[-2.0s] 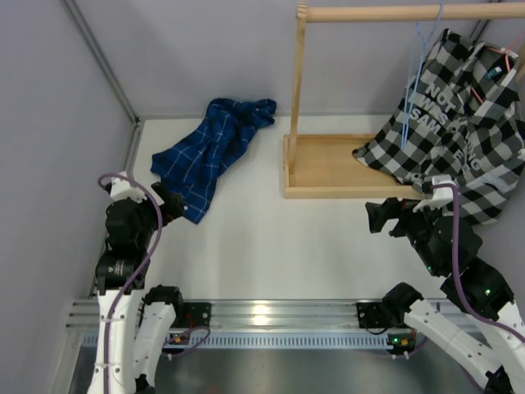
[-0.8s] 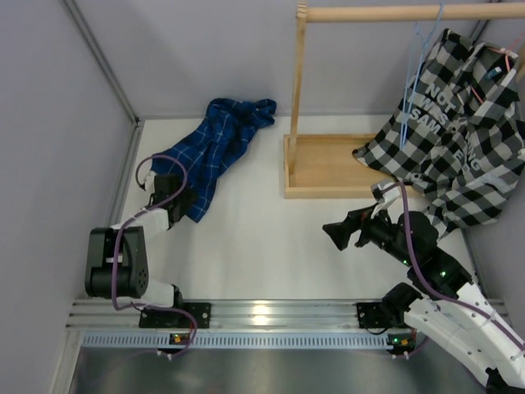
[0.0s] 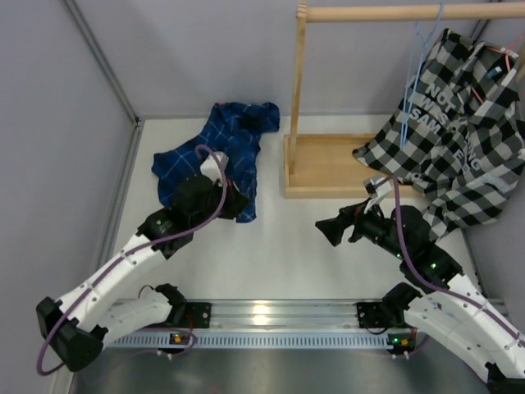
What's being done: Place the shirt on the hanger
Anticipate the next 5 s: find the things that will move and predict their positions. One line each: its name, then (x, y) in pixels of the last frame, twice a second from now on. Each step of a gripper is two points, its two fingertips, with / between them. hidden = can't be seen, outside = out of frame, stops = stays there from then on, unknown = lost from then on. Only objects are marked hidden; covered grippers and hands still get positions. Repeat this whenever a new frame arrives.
blue plaid shirt: (220, 160) (244, 202) (244, 202) (244, 202) (240, 210) (235, 234) (244, 254) (255, 255) (261, 256) (264, 252) (267, 251)
robot's left gripper: (248, 200)/(249, 200) (282, 292)/(284, 294) (216, 214)/(246, 212) (235, 161)/(260, 158) (254, 160)/(254, 160) (233, 205)/(233, 205) (254, 225)/(254, 225) (265, 227)/(265, 227) (272, 238)/(272, 238) (273, 232)/(273, 232) (264, 220)/(277, 228)
robot's right gripper: (316, 222)/(339, 210) (320, 210)/(344, 198) (322, 207)/(347, 196) (322, 213)/(347, 202) (320, 215)/(344, 203) (314, 220)/(337, 209) (297, 225)/(316, 214) (298, 227)/(317, 213) (283, 227)/(296, 211) (299, 201)/(300, 201) (315, 179)/(316, 179)

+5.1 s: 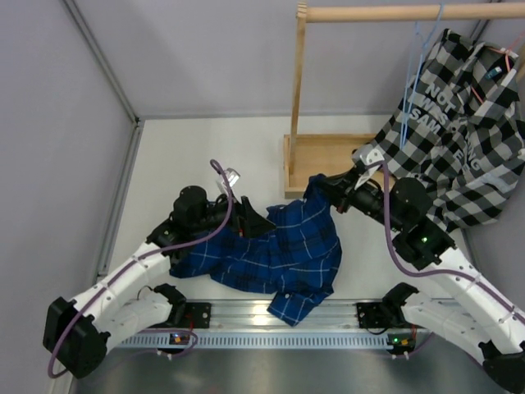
blue plaid shirt: (267, 251) (257, 262) (261, 263) (261, 263) (261, 262) (264, 236) (259, 218) (270, 235) (271, 238) (269, 235) (263, 223)
robot's left gripper: (261, 217)/(275, 225) (249, 197)/(271, 198) (248, 209)/(268, 211) (251, 212)/(270, 215) (251, 217)/(270, 220) (226, 189)/(251, 190) (196, 147)/(223, 155) (279, 226)/(294, 248) (298, 213)/(311, 229) (302, 209)/(302, 210) (295, 176)/(295, 177)
robot's right gripper: (314, 181)/(315, 180) (298, 293)/(299, 289) (316, 246)/(335, 241) (343, 216)/(362, 227) (334, 227)/(345, 233) (289, 168)/(290, 168) (300, 196)/(301, 195) (321, 225)/(322, 225) (320, 234)/(321, 233) (320, 230)/(321, 229) (322, 178)/(336, 173)

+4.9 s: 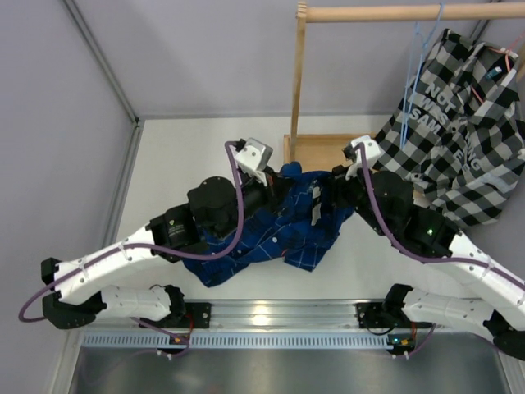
blue plaid shirt: (264, 222) (259, 230) (259, 220) (274, 198) (276, 237) (280, 238) stops
robot's left gripper: (294, 177)/(294, 177) (282, 185)/(283, 185) (278, 163)/(279, 163) (285, 158)/(285, 158) (292, 221)/(292, 221) (308, 226)/(308, 226) (293, 220)/(307, 230) (295, 234)/(306, 245) (308, 243)/(309, 243) (293, 232)/(294, 232) (286, 237)/(287, 238)
robot's right gripper: (323, 178)/(331, 175) (325, 216)/(341, 209) (320, 196)/(320, 196) (331, 180)/(332, 180) (334, 244)/(352, 241) (314, 230)/(328, 221) (320, 220)/(321, 219) (322, 219)/(324, 218) (319, 222)/(328, 217) (355, 159)/(389, 153) (389, 105)/(417, 107)

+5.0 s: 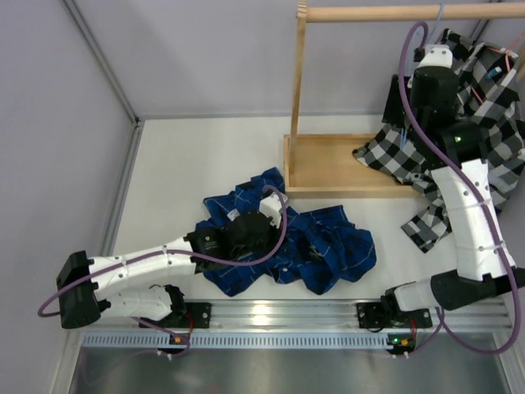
blue plaid shirt: (282, 239) (282, 239) (282, 239) (282, 239) (281, 237) (275, 235) (274, 234) (273, 233) (272, 232) (266, 229) (263, 224)
light blue wire hanger: (414, 76) (411, 76) (406, 75) (404, 71) (390, 90) (341, 189) (340, 224) (342, 215) (333, 205) (312, 205) (305, 202)
robot's left gripper: (286, 239)/(286, 239) (285, 242)/(285, 243) (285, 243)/(285, 243) (283, 240)/(283, 240) (277, 229)/(277, 229) (273, 203)/(274, 203) (280, 199)/(280, 199) (283, 197)/(284, 197) (315, 200)/(315, 200) (301, 194)/(302, 194) (291, 195)/(292, 195)
robot's right gripper: (391, 106)/(414, 108) (401, 108)/(404, 109) (404, 107)/(406, 107) (410, 88)/(412, 88) (399, 118)/(400, 118) (362, 225)/(363, 224) (360, 251)/(361, 251) (370, 241)/(371, 241) (353, 227)/(353, 227) (329, 228)/(329, 227) (320, 228)/(320, 228)

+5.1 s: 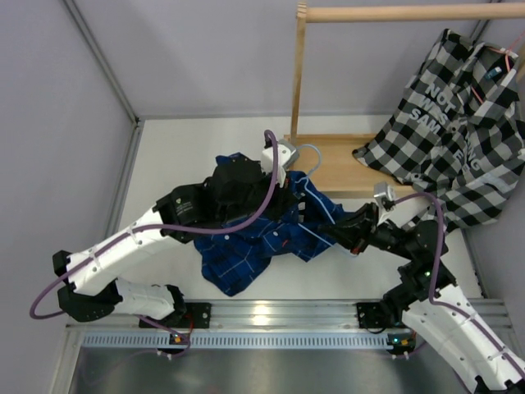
blue plaid shirt: (262, 222) (262, 222) (264, 227) (265, 230) (263, 230) (260, 233) (257, 232) (251, 227) (249, 223) (250, 226) (253, 227)
light blue wire hanger: (304, 201) (303, 201) (304, 208) (299, 220) (295, 228) (294, 230) (289, 207) (277, 174) (271, 165) (271, 172) (262, 183)
robot's left gripper: (295, 198)/(297, 199) (276, 168)/(303, 197) (282, 164)/(289, 200) (291, 190)/(290, 219) (290, 211)/(288, 227) (286, 224)/(286, 225) (278, 207)/(278, 208) (255, 165)/(255, 166) (263, 167)/(264, 168) (259, 173)/(260, 174) (247, 190)/(248, 191)
robot's right gripper: (319, 227)/(319, 226) (321, 226)/(321, 226) (323, 232)/(323, 231) (320, 247)/(320, 246) (320, 253)/(320, 252) (320, 251)/(320, 249) (328, 240)/(342, 214) (314, 228)/(319, 224) (294, 208)/(300, 207) (297, 199)/(298, 199) (315, 178)/(315, 178)

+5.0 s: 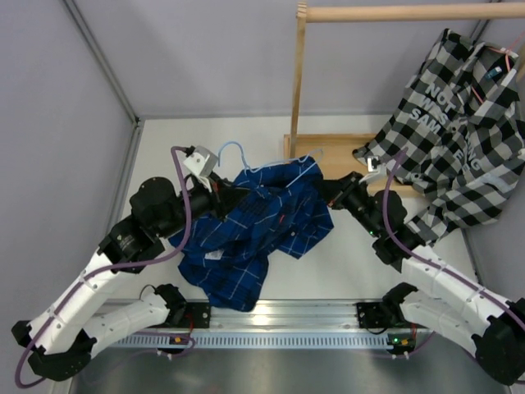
blue plaid shirt: (253, 227) (254, 229) (255, 230) (257, 231) (258, 230) (257, 224) (255, 217) (265, 241) (291, 262) (290, 259) (294, 250)
light blue wire hanger: (262, 182) (259, 191) (258, 196) (259, 198) (263, 198) (264, 182) (270, 169) (294, 211) (317, 245) (317, 246) (335, 233)
robot's left gripper: (247, 188)/(248, 188) (241, 205)/(242, 205) (241, 214)/(242, 215) (248, 216)/(248, 217) (260, 226)/(261, 226) (253, 195)/(254, 195) (264, 168)/(264, 168) (287, 210)/(288, 211) (300, 238)/(300, 239) (303, 229)/(299, 247) (229, 188)/(255, 206)
robot's right gripper: (315, 180)/(315, 180) (311, 176)/(311, 176) (311, 160)/(311, 160) (313, 157)/(314, 157) (318, 152)/(318, 152) (304, 190)/(305, 190) (285, 216)/(292, 212) (329, 226)/(337, 207) (297, 227)/(298, 215) (296, 220)/(296, 219) (326, 195)/(326, 194)

